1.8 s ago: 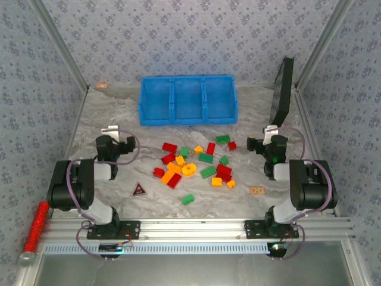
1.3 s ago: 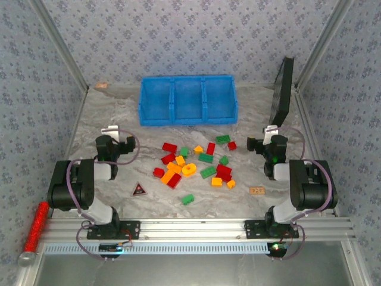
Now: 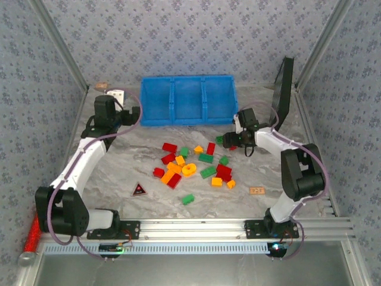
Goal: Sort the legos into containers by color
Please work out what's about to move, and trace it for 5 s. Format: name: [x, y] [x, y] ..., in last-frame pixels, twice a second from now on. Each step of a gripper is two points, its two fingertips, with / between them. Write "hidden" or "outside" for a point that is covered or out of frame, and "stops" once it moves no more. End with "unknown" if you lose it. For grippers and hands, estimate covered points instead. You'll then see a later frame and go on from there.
small red brick: [232, 145] [232, 146] [234, 145] [236, 143] hidden hidden [218, 107] [211, 113] [211, 113] [211, 113] hidden
small yellow brick: [198, 150] [198, 150] [198, 150] [198, 150] [198, 150] [198, 150] [198, 150] [198, 149] [200, 149] [204, 144] [204, 144]
robot's left gripper: [113, 108]/[136, 109] [113, 106]/[136, 108] [113, 109]/[136, 111] [125, 129]/[147, 130] [150, 146]/[169, 147] [158, 143]/[176, 141] [175, 144]/[192, 144] [179, 149]/[195, 151] [183, 149]/[195, 150] [180, 155]/[193, 156] [183, 156]/[188, 157]
robot's right gripper: [227, 143]/[243, 142] [226, 146]/[238, 144] [229, 145]/[234, 144] [231, 133]/[237, 132] [223, 101]/[228, 100] [218, 101]/[223, 100] [215, 103]/[222, 103] [213, 108]/[221, 107] [215, 116]/[224, 115] [215, 125]/[224, 124] [205, 127]/[214, 125]

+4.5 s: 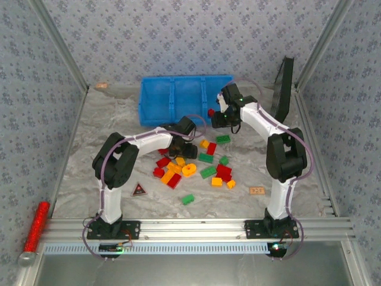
robot's left gripper: [180, 155]/[192, 156] [183, 156]/[188, 157] [172, 143]/[178, 143] [158, 106]/[164, 105] [156, 106]/[161, 105] [156, 114]/[162, 113] [154, 111]/[164, 109] [146, 106]/[158, 105] [146, 148]/[159, 149] [158, 176]/[171, 178] [160, 183]/[173, 185]
robot's right gripper: [215, 125]/[224, 124] [204, 127]/[214, 126] [199, 145]/[208, 141] [201, 148]/[210, 142] [199, 148]/[208, 142] [201, 147]/[206, 143] [200, 145]/[204, 142] [192, 112]/[197, 110] [184, 105]/[189, 102] [183, 112]/[188, 110] [182, 116]/[190, 111]

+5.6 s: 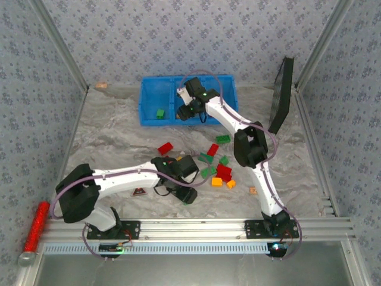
green brick: [188, 200] hidden hidden hidden hidden hidden hidden hidden hidden hidden [157, 108]
long red brick: [213, 150] [213, 150] [213, 150] [212, 150] [212, 151] [211, 152] [209, 153] [211, 152] [217, 138] [223, 125] [224, 114]
robot's left gripper: [180, 191]/[191, 198] [186, 197]/[193, 205] [188, 200]/[191, 203] [172, 153]/[175, 154] [154, 108]/[157, 108] [152, 105]/[156, 105] [155, 110]/[158, 110] [153, 110]/[161, 110] [153, 104]/[162, 104] [168, 135]/[179, 135] [193, 155]/[204, 151]
robot's right gripper: [182, 115]/[191, 110] [191, 116]/[201, 110] [208, 134]/[220, 133] [206, 140]/[218, 141] [205, 144]/[217, 146] [206, 146]/[218, 148] [205, 151]/[219, 153] [209, 151]/[218, 153] [212, 152]/[217, 153] [216, 130]/[222, 130] [220, 106]/[225, 105]

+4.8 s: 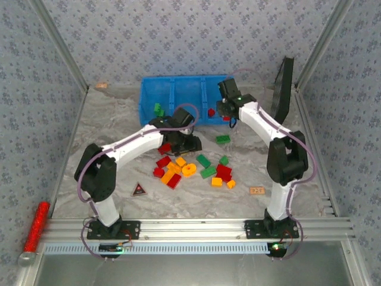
robot's left gripper: [187, 152]/[198, 150] [198, 159]/[210, 154] [200, 165]/[211, 160] [202, 165]/[211, 161] [203, 166]/[209, 163] [196, 157]/[202, 156] [174, 115]/[180, 115] [152, 95]/[158, 95] [153, 105]/[158, 105] [153, 108]/[158, 108] [154, 109]/[159, 109]
robot's right gripper: [223, 110]/[229, 109] [219, 107]/[224, 106] [215, 107]/[225, 105] [218, 107]/[231, 105] [229, 137]/[242, 136] [225, 161]/[240, 162] [217, 167]/[235, 174] [211, 165]/[228, 171] [213, 165]/[225, 169] [214, 164]/[229, 168] [211, 162]/[228, 166]

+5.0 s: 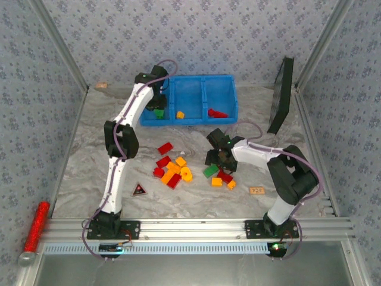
long red brick: [224, 169] hidden hidden hidden hidden hidden hidden hidden [218, 111] stops
robot's left gripper: [154, 109]/[159, 109] [153, 113]/[158, 113] [152, 114]/[160, 114] [152, 108]/[163, 108] [152, 118]/[165, 118] [170, 155]/[183, 157] [175, 158]/[187, 159] [176, 160]/[188, 161] [175, 161]/[188, 161] [175, 167]/[186, 168] [180, 165]/[186, 165]
robot's right gripper: [211, 162]/[228, 167] [218, 164]/[227, 167] [219, 165]/[225, 166] [210, 147]/[216, 147] [218, 109]/[223, 110] [214, 98]/[219, 98] [215, 108]/[221, 108] [215, 103]/[226, 103] [220, 109]/[235, 109] [227, 126]/[242, 125] [220, 158]/[236, 156]

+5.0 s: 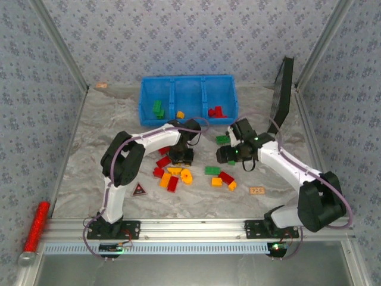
small yellow brick: [181, 161] [180, 156] [179, 151] [179, 147] [179, 147] [180, 147] [181, 147] [181, 147] hidden hidden hidden
robot's left gripper: [180, 165]/[186, 166] [179, 156]/[185, 156] [176, 148]/[187, 148] [172, 147]/[184, 148] [176, 146]/[186, 147] [177, 147]/[185, 148] [178, 147]/[186, 148] [178, 147]/[186, 148] [182, 134]/[190, 134] [181, 102]/[188, 102] [182, 112]/[189, 112]
robot's right gripper: [220, 158]/[236, 156] [217, 177]/[233, 174] [216, 179]/[232, 176] [216, 179]/[231, 177] [217, 180]/[229, 178] [216, 180]/[230, 179] [220, 176]/[233, 178] stops

